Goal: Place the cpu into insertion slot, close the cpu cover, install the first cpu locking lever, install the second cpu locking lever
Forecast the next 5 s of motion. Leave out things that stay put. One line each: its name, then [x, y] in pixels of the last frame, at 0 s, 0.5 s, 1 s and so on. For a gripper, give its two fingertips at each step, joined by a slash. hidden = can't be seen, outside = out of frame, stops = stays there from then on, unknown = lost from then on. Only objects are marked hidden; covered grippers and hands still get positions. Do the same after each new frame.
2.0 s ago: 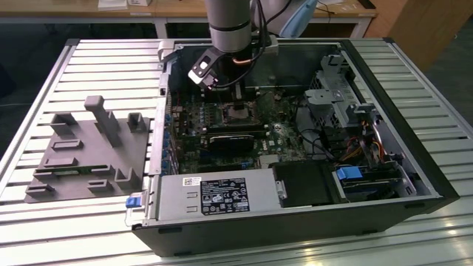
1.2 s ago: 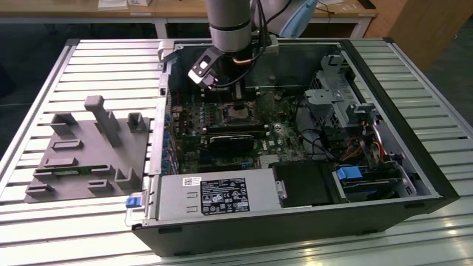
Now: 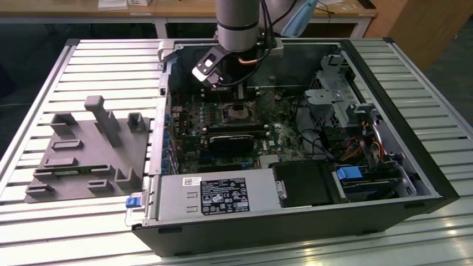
gripper: [240, 109]/[240, 109] [240, 109]/[240, 109] [243, 109]/[243, 109] [243, 109]/[243, 109] [244, 106]/[244, 106] [244, 102]/[244, 102] [244, 98]/[244, 98] stops

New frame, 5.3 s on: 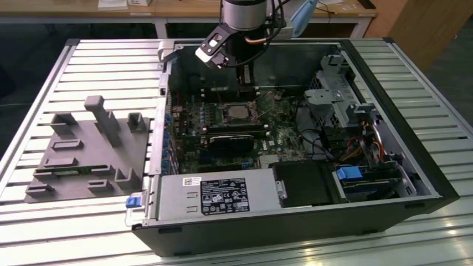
gripper: [245, 97]/[245, 97] [245, 97]/[245, 97] [245, 95]/[245, 95] [245, 93]/[245, 93] [246, 93]/[246, 93] [252, 93]/[252, 93] [258, 93]/[258, 93] [264, 93]/[264, 93] [270, 93]/[270, 93] [277, 92]/[277, 92] [282, 92]/[282, 92]

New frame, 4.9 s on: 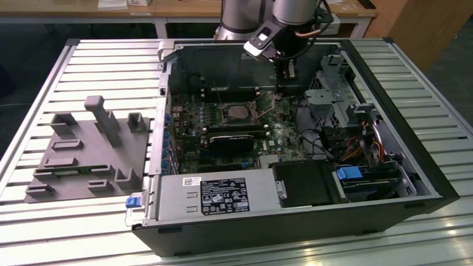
gripper: [281, 92]/[281, 92] [283, 93]/[283, 93] [284, 94]/[284, 94] [283, 96]/[283, 96] [283, 98]/[283, 98] [282, 99]/[282, 99] [282, 101]/[282, 101] [282, 101]/[282, 101] [278, 101]/[278, 101] stops

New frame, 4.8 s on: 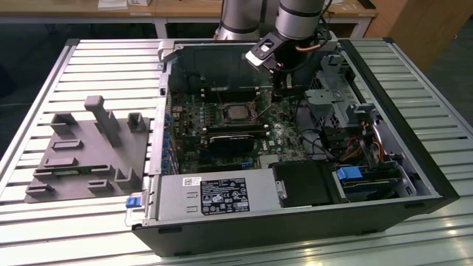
metal cpu locking lever: [265, 111] [262, 110] [260, 108] [258, 107] [256, 106] [253, 106] [252, 105] [250, 105] [247, 105] stops
gripper: [276, 101]/[276, 101] [275, 101]/[275, 101] [272, 102]/[272, 101] [267, 102]/[267, 102] [262, 102]/[262, 102] [260, 102]/[260, 102] [259, 102]/[259, 102] [257, 102]/[257, 102] [252, 102]/[252, 102] [247, 102]/[247, 102] [243, 103]/[243, 103]

